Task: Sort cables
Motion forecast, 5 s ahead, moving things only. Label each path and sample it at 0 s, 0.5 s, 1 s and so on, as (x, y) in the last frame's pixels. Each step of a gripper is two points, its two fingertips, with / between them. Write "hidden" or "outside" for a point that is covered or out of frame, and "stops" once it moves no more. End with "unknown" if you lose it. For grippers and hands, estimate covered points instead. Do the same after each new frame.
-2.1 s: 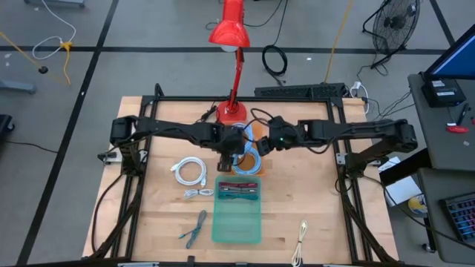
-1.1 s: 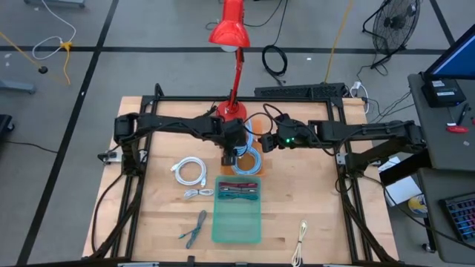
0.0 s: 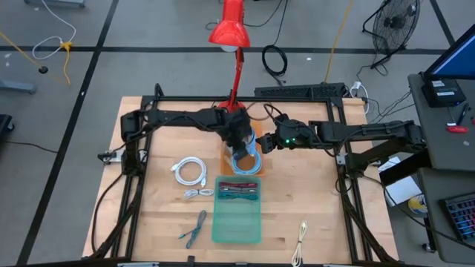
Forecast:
blue coiled cable: (240, 138) (240, 138) (237, 124) (238, 130) (239, 138) (236, 138) (232, 138) stops
grey coiled cable: (238, 145) (238, 146) (238, 146) (237, 146) (237, 146) (235, 146) (232, 146) stops
orange tray: (243, 148) (243, 149) (242, 150) (242, 150) (242, 150) (240, 150) (236, 149) stops
robot's left gripper: (246, 151)/(246, 152) (250, 138)/(251, 138) (249, 126)/(250, 126) (253, 129)/(254, 129) (250, 133)/(250, 133) (242, 133)/(243, 133) (243, 134)/(245, 135) (240, 134)/(247, 135) (245, 153)/(245, 153) (245, 139)/(245, 139) (239, 141)/(239, 141)

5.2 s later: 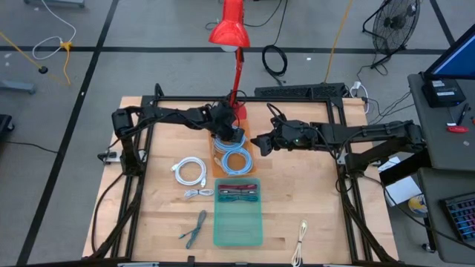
robot's left gripper: (238, 143)/(238, 143) (244, 139)/(244, 139) (228, 145)/(228, 145) (201, 142)/(201, 142) (207, 134)/(207, 134) (211, 132)/(211, 132) (212, 131)/(212, 131) (206, 132)/(206, 132) (200, 131)/(200, 131) (183, 168)/(183, 168) (182, 188)/(182, 188)
robot's right gripper: (251, 140)/(256, 138) (251, 141)/(256, 139) (251, 142)/(256, 139) (251, 142)/(256, 139) (251, 142)/(255, 140) (251, 142)/(256, 140) (251, 142)/(256, 140) (251, 144)/(255, 141) (250, 152)/(254, 150) (254, 169)/(258, 166) (260, 193)/(263, 190)

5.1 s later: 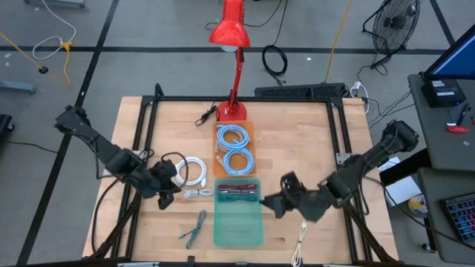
cream bundled cable: (300, 244) hidden hidden hidden hidden hidden (300, 244) (300, 243) hidden (240, 185) (240, 190)
robot's left gripper: (182, 191)/(182, 191) (183, 205)/(183, 205) (186, 211)/(186, 211) (187, 211)/(187, 211) (188, 210)/(188, 210) (189, 210)/(189, 210) (188, 211)/(188, 211) (186, 213)/(186, 213) (186, 212)/(186, 212) (187, 211)/(187, 211) (190, 206)/(190, 206)
robot's right gripper: (260, 202)/(264, 199) outside (296, 240)/(297, 240) (298, 247)/(298, 247) (286, 256)/(286, 256) (302, 254)/(307, 253) (295, 242)/(308, 239) (295, 238)/(301, 238) (293, 218)/(294, 218) (241, 177)/(241, 177) (235, 190)/(235, 190)

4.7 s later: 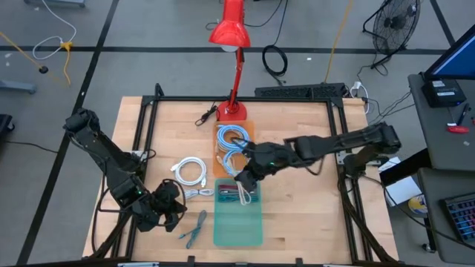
cream bundled cable: (240, 185) (240, 194) (240, 198) (240, 202) (240, 202) (240, 202) (240, 202) (241, 202) (242, 205) stops
robot's right gripper: (235, 178)/(235, 178) (236, 195)/(236, 195) (237, 204)/(237, 204) (236, 205)/(236, 205) (238, 205)/(238, 205) (238, 205)/(238, 199) (234, 195)/(235, 190) (239, 198)/(239, 198) (240, 202)/(240, 202) (234, 198)/(234, 198) (232, 201)/(232, 201)

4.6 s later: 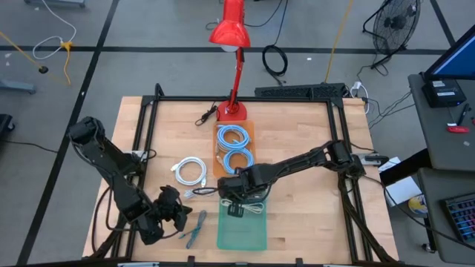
robot's right gripper: (232, 197)/(232, 197) (234, 201)/(234, 201) (238, 207)/(238, 207) (237, 211)/(237, 211) (233, 202)/(233, 202) (233, 200)/(233, 200) (235, 202)/(235, 202) (236, 202)/(236, 202) (236, 205)/(236, 205) (238, 210)/(238, 210) (237, 219)/(237, 218)

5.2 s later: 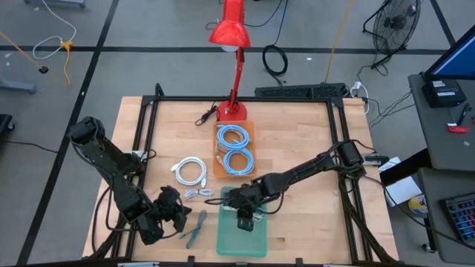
green tray: (243, 221) (243, 223) (244, 224) (244, 225) (243, 218) (241, 211) (239, 209) stops
maroon bundled cable: hidden hidden hidden (244, 199) (243, 192) (241, 186) stops
teal bundled cable: (243, 205) (244, 207) (244, 208) (244, 208) (243, 201) (241, 195) stops
cream bundled cable: (242, 212) (243, 213) (244, 215) (244, 215) (243, 208) (240, 201) stops
robot's left gripper: (192, 212)/(192, 212) (192, 211)/(192, 211) (192, 212)/(192, 212) (192, 211)/(192, 211) (192, 211)/(192, 211) (192, 212)/(192, 212) (192, 212)/(192, 212) (191, 211)/(191, 211) (190, 198)/(190, 198) (193, 168)/(194, 169) (190, 153)/(194, 161)
robot's right gripper: (237, 219)/(237, 215) (235, 216)/(236, 208) (236, 217)/(237, 212) (237, 200)/(237, 199) (240, 189)/(240, 189) (237, 184)/(237, 184) (232, 185)/(232, 185) (231, 182)/(231, 182) (235, 174)/(235, 174) (243, 170)/(243, 170) (244, 168)/(244, 168)

